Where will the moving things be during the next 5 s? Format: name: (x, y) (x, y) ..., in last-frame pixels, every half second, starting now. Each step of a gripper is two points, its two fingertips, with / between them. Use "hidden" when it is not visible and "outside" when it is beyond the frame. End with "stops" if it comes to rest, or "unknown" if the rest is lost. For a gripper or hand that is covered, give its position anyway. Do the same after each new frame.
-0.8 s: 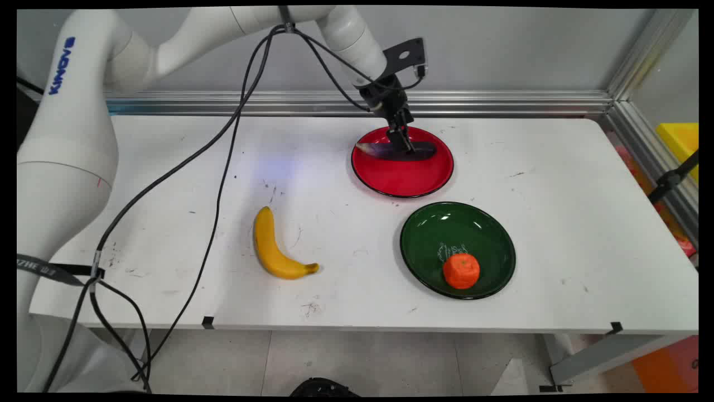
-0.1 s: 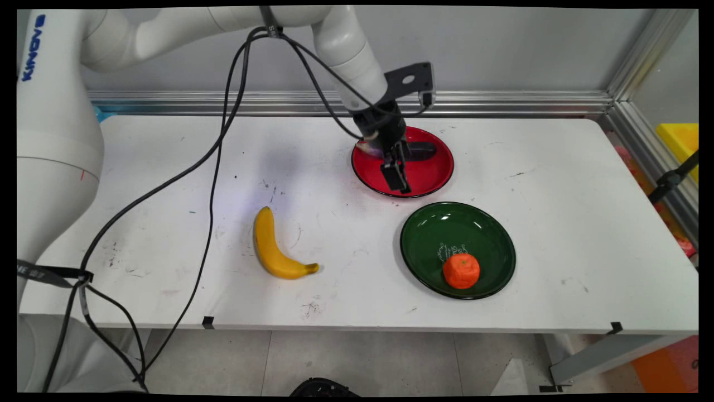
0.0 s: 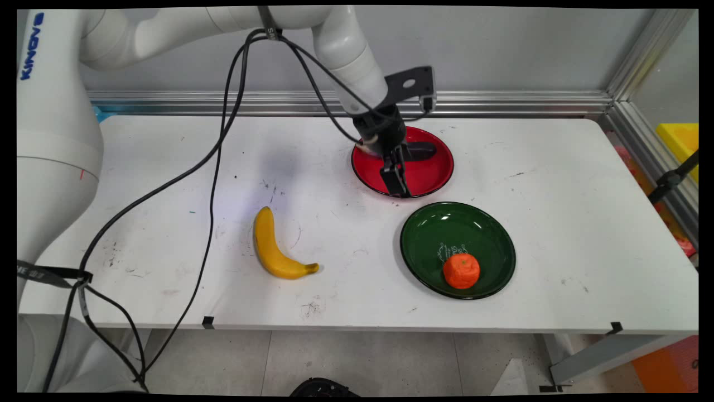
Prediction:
orange fruit: (461, 270) (461, 270) (461, 270) (461, 270) (461, 270) (462, 268) (467, 262) (471, 255) (474, 232) (452, 192) (430, 173)
robot gripper: (403, 198)/(409, 173) (421, 228)/(427, 202) (439, 257)/(444, 229) (455, 276)/(459, 247) (460, 286)/(463, 257) (461, 284)/(463, 256) (465, 276)/(468, 251) (469, 268)/(473, 245) (473, 244)/(478, 222) (453, 203)/(458, 183) (430, 182)/(435, 164)

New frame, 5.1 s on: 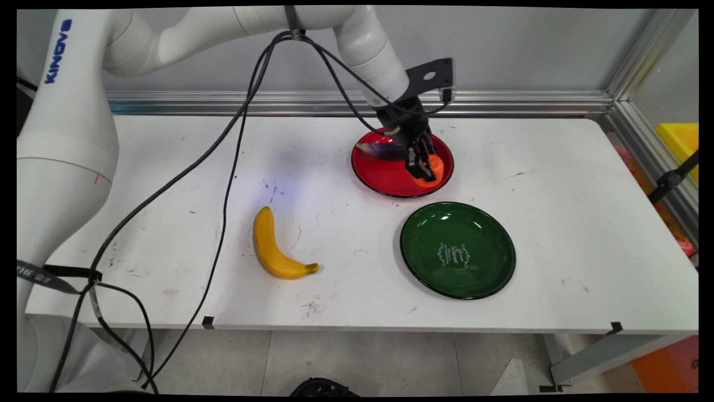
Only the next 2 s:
orange fruit: (427, 171) (418, 167) (414, 168) (411, 169) (408, 170)
robot gripper: (427, 180)/(432, 162) (418, 176)/(422, 158) (414, 176)/(419, 159) (410, 178)/(415, 161) (407, 179)/(413, 162)

